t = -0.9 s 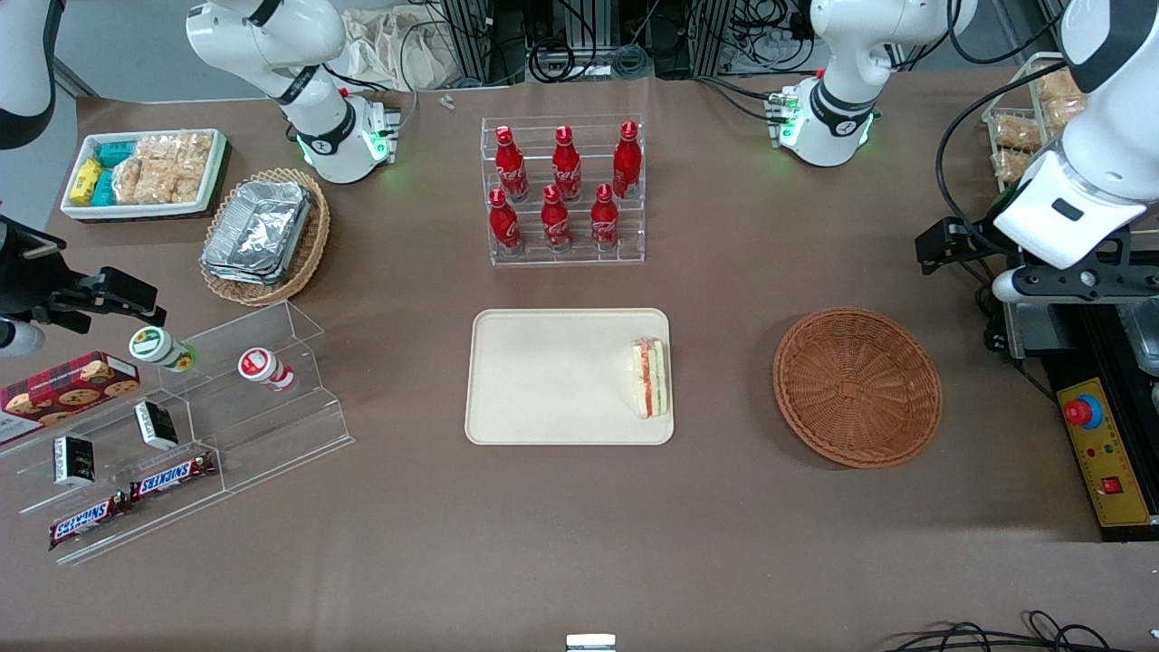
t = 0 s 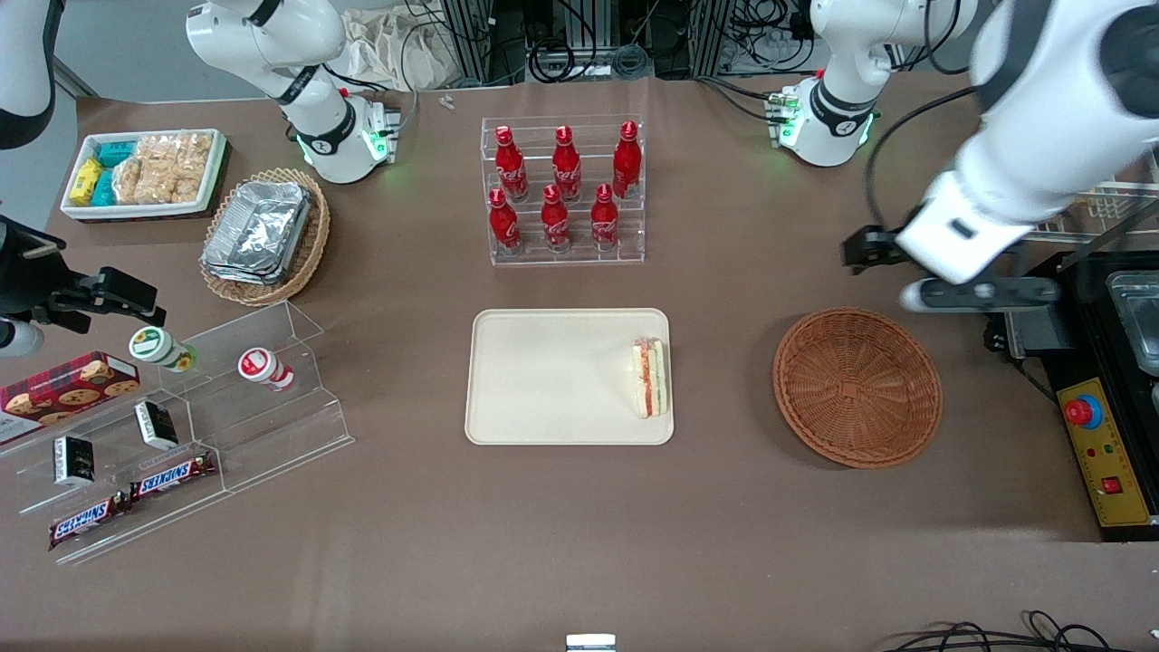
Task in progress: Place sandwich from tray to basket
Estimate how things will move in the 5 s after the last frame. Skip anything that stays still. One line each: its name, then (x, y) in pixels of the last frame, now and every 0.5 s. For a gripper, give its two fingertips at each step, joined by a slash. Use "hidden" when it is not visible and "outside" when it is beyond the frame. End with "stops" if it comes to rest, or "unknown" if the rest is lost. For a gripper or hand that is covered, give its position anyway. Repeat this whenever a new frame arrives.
triangular sandwich: (650, 377) (650, 377) (650, 377) (651, 377) (672, 386) (804, 364) (861, 379) stops
gripper: (854, 279)/(927, 278) (696, 307)/(758, 298) (634, 355)/(681, 336) (630, 362)/(659, 351) (663, 367)/(676, 360) (808, 346)/(814, 340) (863, 368)/(867, 361) (853, 377)/(861, 363) (877, 374)/(911, 333) (935, 310)/(992, 287) (956, 290)/(1026, 283)

